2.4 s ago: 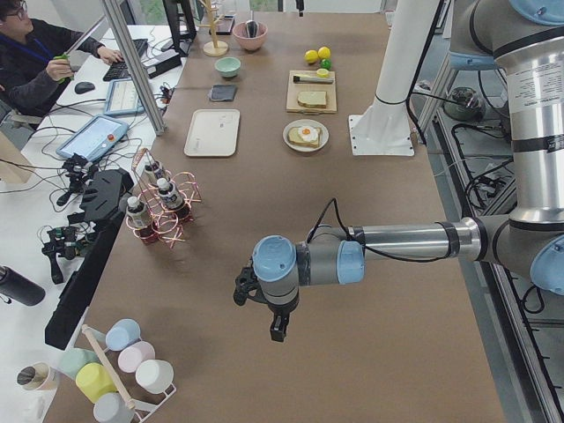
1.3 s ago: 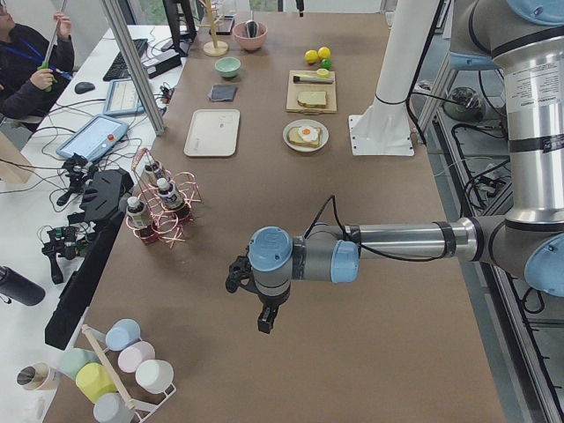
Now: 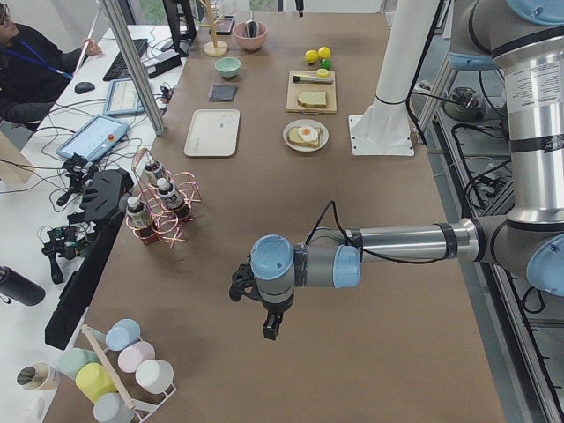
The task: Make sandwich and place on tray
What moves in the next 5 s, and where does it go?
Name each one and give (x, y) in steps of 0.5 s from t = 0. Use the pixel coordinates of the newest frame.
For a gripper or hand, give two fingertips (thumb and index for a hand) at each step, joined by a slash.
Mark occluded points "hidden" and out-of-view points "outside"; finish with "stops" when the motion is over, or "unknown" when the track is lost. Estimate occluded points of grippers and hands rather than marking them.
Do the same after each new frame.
hand on the left: outside outside outside outside (63, 87)/(65, 90) (68, 82)/(69, 85) (70, 77)/(71, 81) (67, 68)/(70, 75) (61, 60)/(67, 69) (52, 58)/(56, 66) (50, 67)/(54, 74)
hand on the right: (87, 41)/(101, 51) (87, 41)/(101, 51) (87, 43)/(101, 51) (88, 48)/(100, 49) (88, 54)/(99, 48) (90, 57)/(101, 52) (88, 58)/(99, 53) (77, 61)/(84, 62) (61, 64)/(63, 71) (42, 64)/(34, 71) outside
robot's left gripper: (275, 331)/(285, 300) (279, 333)/(289, 302) (283, 337)/(292, 305) (283, 331)/(292, 299) (283, 324)/(291, 292) (254, 305)/(266, 272) (228, 265)/(244, 236) (234, 237)/(247, 212) (256, 204)/(263, 181) (273, 173)/(277, 153) (288, 153)/(290, 135)
robot's right gripper: (304, 16)/(301, 9) (304, 16)/(301, 9) (304, 16)/(302, 9) (304, 16)/(301, 9) (300, 14)/(297, 7) (296, 12)/(292, 7) (291, 9)/(287, 4) (286, 13)/(283, 8) (284, 32)/(283, 28) (285, 52)/(286, 48) (294, 67)/(295, 63)

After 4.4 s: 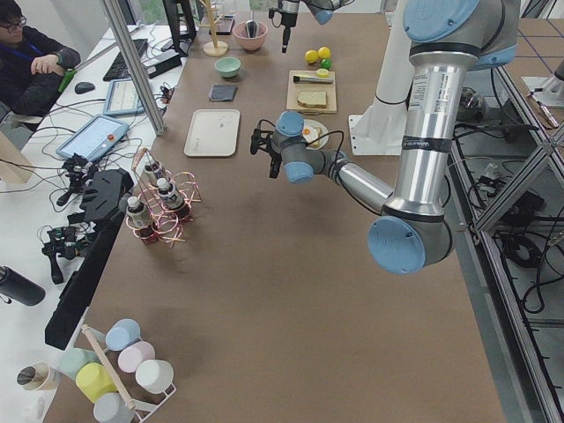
hand on the left: (52, 57)/(56, 65) (51, 66)/(55, 73) (49, 75)/(53, 81) (48, 83)/(51, 88) stops
robot's left gripper: (271, 176)/(275, 155) (286, 155)/(288, 136) (290, 150)/(292, 131) (290, 150)/(292, 132) (290, 151)/(293, 132) (290, 151)/(292, 132) (290, 150)/(292, 131) (291, 148)/(293, 129) (293, 153)/(295, 134) (296, 158)/(298, 139) (296, 158)/(298, 139)
robot's right gripper: (285, 50)/(286, 46) (293, 65)/(294, 61) (302, 78)/(304, 74) (310, 88)/(311, 84) (313, 92)/(313, 89) (314, 94)/(315, 91) (313, 91)/(313, 91) (308, 82)/(308, 82) (305, 96)/(305, 96) (307, 115)/(307, 115) (307, 120)/(307, 119)

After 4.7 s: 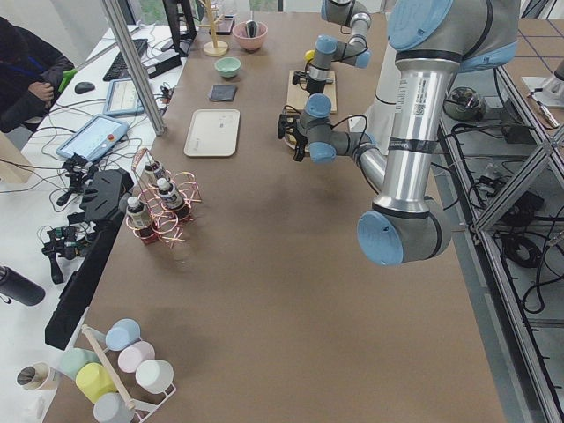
robot's left gripper: (296, 159)/(298, 139) (296, 158)/(298, 139) (296, 158)/(298, 138) (296, 157)/(298, 138) (297, 157)/(299, 137) (298, 155)/(300, 136) (296, 157)/(298, 138) (300, 158)/(302, 141) (302, 156)/(304, 145) (306, 155)/(307, 146) (307, 156)/(308, 149)
robot's right gripper: (307, 119)/(307, 119) (307, 120)/(307, 120) (306, 121)/(307, 117) (294, 107)/(297, 99) (270, 70)/(271, 61) (270, 31)/(267, 21) (286, 8)/outside (290, 1)/outside stops

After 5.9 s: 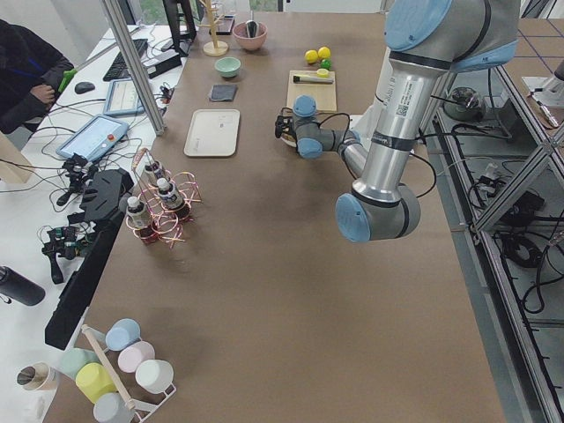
plain bread slice: (298, 128) (265, 125) (236, 124) (211, 124) stops
round white plate: (300, 132) (268, 130) (238, 129) (212, 129) stops
bread slice with fried egg: (299, 132) (266, 130) (236, 129) (211, 129) stops
robot's left gripper: (299, 148)/(299, 148) (266, 145)/(266, 145) (233, 143)/(233, 142) (214, 143)/(214, 142) (210, 139)/(210, 138) (207, 143)/(208, 133) (217, 149)/(221, 131) (239, 157)/(244, 138) (233, 203)/(243, 183) (218, 259)/(235, 235) (236, 317)/(249, 287)

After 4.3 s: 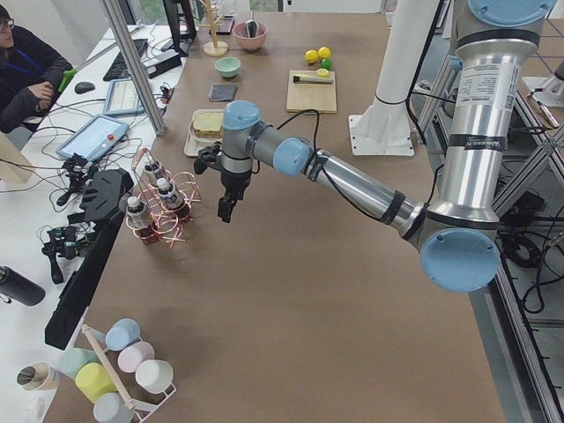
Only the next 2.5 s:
hand on the left: (48, 83)/(54, 90) (50, 85)/(56, 92) (51, 88)/(59, 93) (59, 84)/(64, 89) (67, 80)/(69, 84) (66, 80)/(68, 84)
hand on the right: outside outside (48, 76)/(55, 83) (59, 71)/(66, 75) (72, 67)/(79, 66) (82, 53)/(92, 54)
robot's left gripper: (222, 232)/(236, 211) (229, 300)/(244, 273) (251, 327)/(261, 294) (262, 322)/(269, 288) stops

